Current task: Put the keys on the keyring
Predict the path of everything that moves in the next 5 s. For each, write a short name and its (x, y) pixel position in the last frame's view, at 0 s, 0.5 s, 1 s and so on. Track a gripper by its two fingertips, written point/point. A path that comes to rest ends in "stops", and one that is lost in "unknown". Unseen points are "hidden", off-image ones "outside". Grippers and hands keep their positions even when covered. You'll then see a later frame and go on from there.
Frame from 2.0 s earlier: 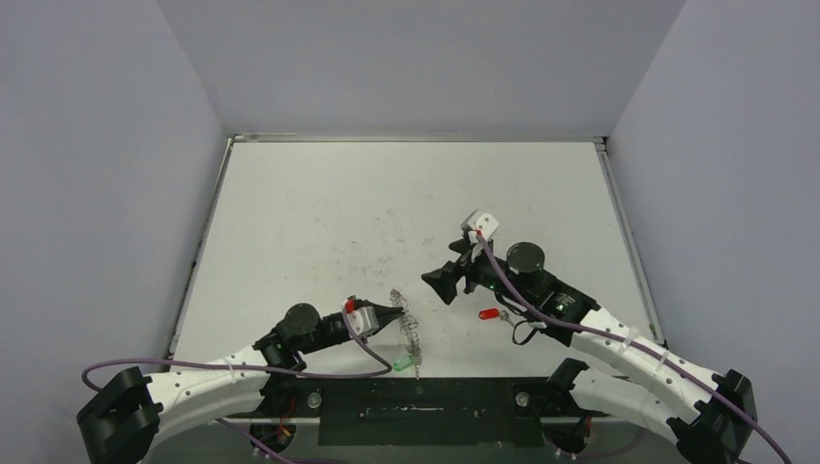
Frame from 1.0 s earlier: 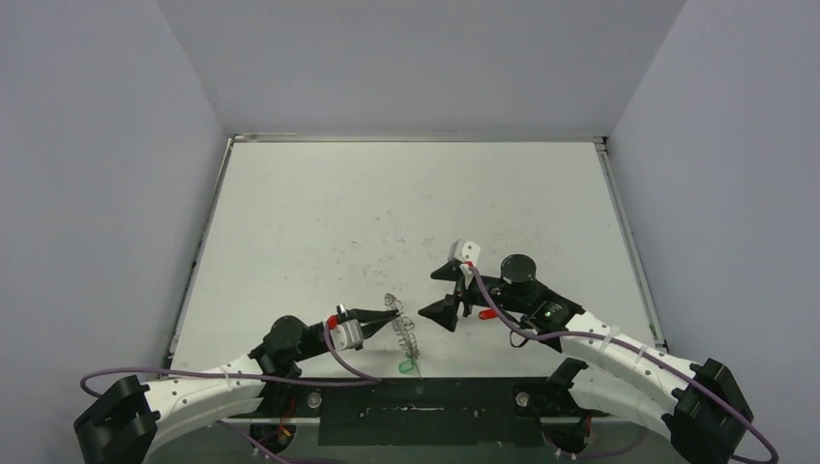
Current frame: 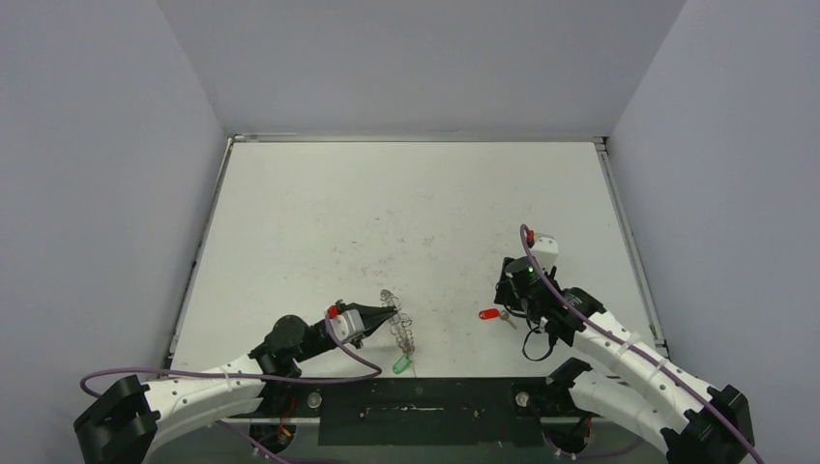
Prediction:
key with red tag: (495, 315) (495, 315) (495, 315) (495, 314) (486, 307) (463, 294) (441, 299) (416, 307) (407, 311) stops
robot's right gripper: (501, 289)/(521, 293) (498, 304)/(510, 306) (496, 308)/(501, 309) (500, 309)/(500, 309) (490, 299)/(490, 299) (462, 284)/(462, 284) (440, 284)/(440, 284) (413, 298)/(413, 298) (405, 302)/(405, 302) (403, 307)/(403, 307) (401, 310)/(401, 310)

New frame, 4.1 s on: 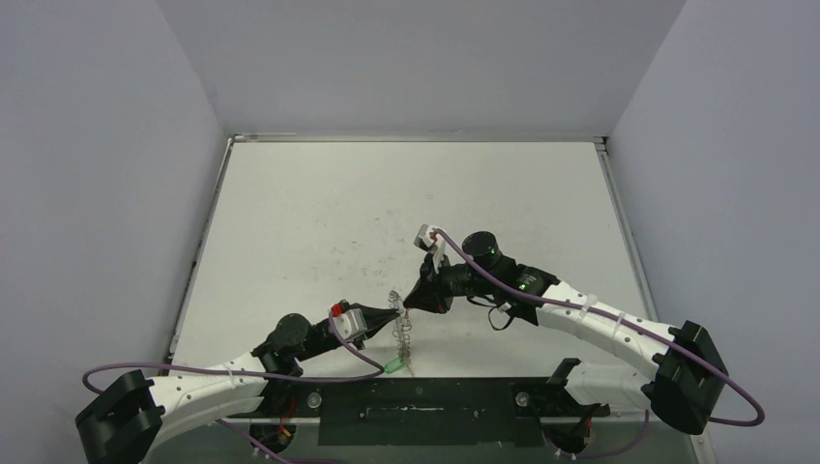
key with green tag: (397, 365) (397, 365) (397, 365) (397, 365) (397, 365) (401, 364) (409, 363) (413, 364) (417, 361) (416, 360) (414, 353)
key with red tag: (406, 311) (406, 313) (405, 315) (406, 315) (407, 315) (424, 323) (439, 331) stops
robot's left gripper: (400, 312)/(400, 312) (400, 312)/(400, 312) (400, 312)/(400, 312) (400, 311)/(400, 311) (400, 311)/(400, 311) (399, 310)/(399, 310) (397, 308)/(397, 308) (399, 316)/(399, 316) (399, 319)/(399, 319) (393, 305)/(393, 305) (386, 296)/(386, 296)
robot's right gripper: (404, 303)/(404, 303) (402, 308)/(402, 308) (401, 309)/(401, 309) (402, 305)/(402, 305) (402, 306)/(402, 306) (406, 306)/(406, 306) (412, 304)/(426, 286) (417, 307)/(432, 282) (424, 309)/(439, 278) (427, 301)/(445, 275) (449, 310)/(467, 304)

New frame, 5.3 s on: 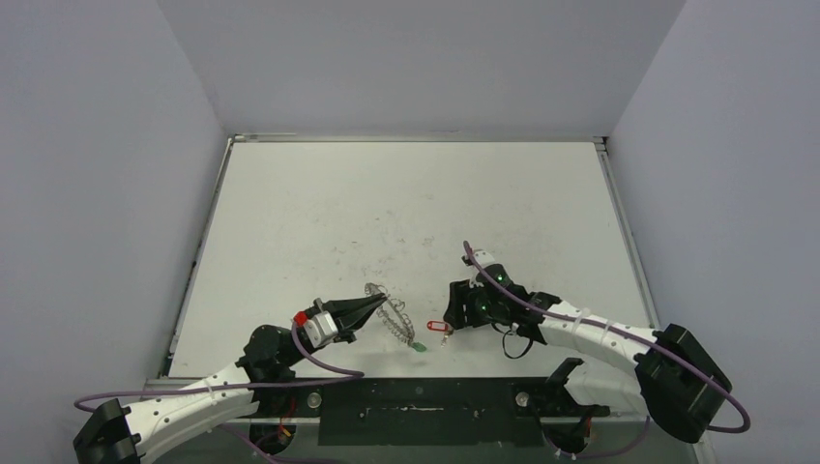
key with green tag: (419, 347) (414, 347) (411, 347) (411, 349) (411, 350) (407, 351) (400, 351) (392, 349) (398, 352) (409, 351) (406, 351)
robot's right gripper: (446, 317)/(463, 313) (440, 317)/(444, 316) (449, 328)/(454, 327) (453, 330)/(464, 328) (442, 325)/(457, 316) (441, 323)/(448, 302) (448, 337)/(449, 321) (454, 339)/(453, 327) (449, 328)/(449, 328) (451, 315)/(451, 315) (451, 293)/(451, 293)

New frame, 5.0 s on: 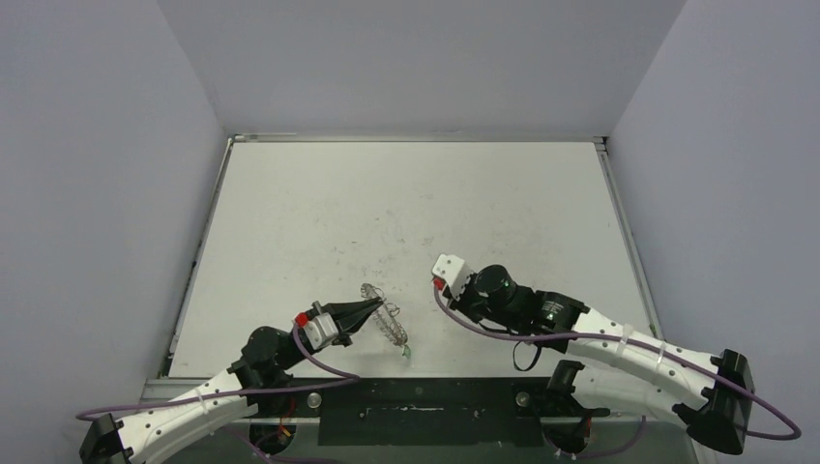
key with red tag: hidden (425, 295) (409, 304) (395, 310) (393, 308) (391, 305) (391, 308) (392, 311) stops
robot's right gripper: (451, 294)/(451, 294) (425, 287)/(425, 287) (405, 295)/(405, 295) (395, 309)/(395, 309) (392, 305)/(392, 305) (392, 302)/(392, 302) (392, 300)/(392, 300) (392, 304)/(392, 304) (393, 304)/(393, 302) (400, 298)/(407, 278) (404, 303)/(409, 280)

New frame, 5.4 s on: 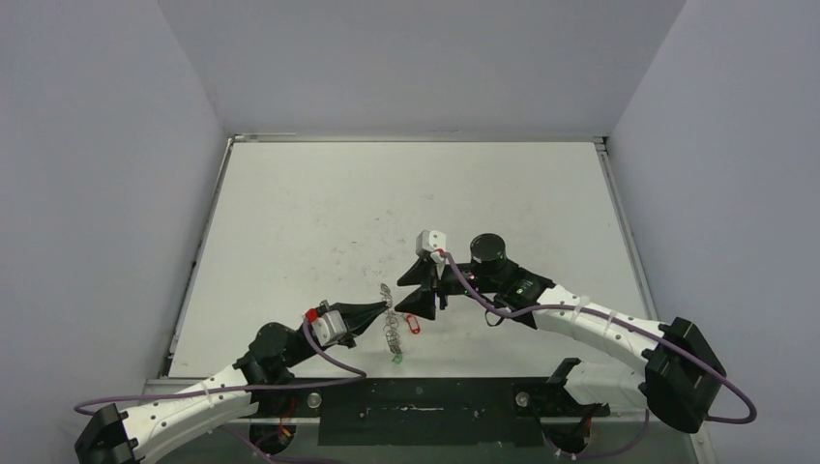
large metal keyring with small loops: (389, 318) (388, 318) (387, 318) (391, 321) (397, 326) (402, 329) (403, 331) (407, 335) (409, 337) (411, 337) (396, 331)
key with green tag: (397, 359) (397, 359) (397, 359) (396, 363) (398, 358) (400, 354) (404, 357) (413, 364) (423, 365) (430, 364) (415, 361)
robot's left gripper: (388, 304)/(388, 304) (388, 304)/(388, 304) (387, 303)/(387, 303) (388, 305)/(388, 306) (385, 304)/(392, 320) (392, 305)/(397, 318) (395, 306)/(398, 316) (406, 312)/(407, 316) (407, 311)/(408, 316) (409, 314)/(409, 314) (400, 317)/(400, 317)
robot's right gripper: (395, 306)/(396, 286) (389, 308)/(389, 297) (387, 306)/(387, 306) (392, 308)/(392, 308) (403, 302)/(403, 302) (407, 310)/(407, 310) (408, 315)/(408, 315) (407, 317)/(407, 317) (407, 318)/(407, 318) (409, 318)/(409, 318) (415, 302)/(419, 267)

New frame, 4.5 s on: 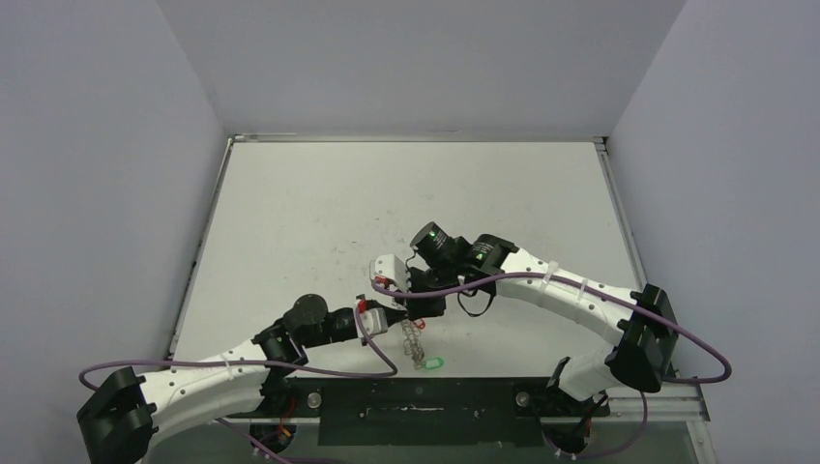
large metal keyring with small loops: (411, 337) (396, 331) (381, 325) (365, 320) (345, 321) (344, 323) (342, 325) (360, 326) (377, 326) (388, 321) (387, 320)
key with green tag: (430, 364) (415, 361) (399, 358) (383, 355) (367, 356) (369, 354) (360, 360) (373, 360) (385, 360) (396, 358) (396, 360)
key with red tag: (418, 322) (416, 320) (414, 319) (413, 318) (413, 318) hidden hidden hidden (418, 298) (397, 315) (392, 318)
robot's left gripper: (409, 314)/(409, 314) (400, 317)/(400, 317) (390, 323)/(390, 323) (362, 305)/(362, 305) (342, 307)/(342, 307) (337, 310)/(337, 310) (338, 310)/(338, 310) (350, 311)/(350, 311) (374, 311)/(374, 311) (385, 309)/(385, 309) (386, 308)/(386, 308)
robot's right gripper: (409, 318)/(409, 318) (414, 302)/(419, 268) (415, 297)/(429, 260) (413, 288)/(430, 272) (393, 308)/(404, 298) (400, 314)/(408, 308) (404, 315)/(407, 313) (413, 300)/(413, 300) (414, 287)/(414, 287) (393, 308)/(393, 308) (388, 312)/(388, 312)

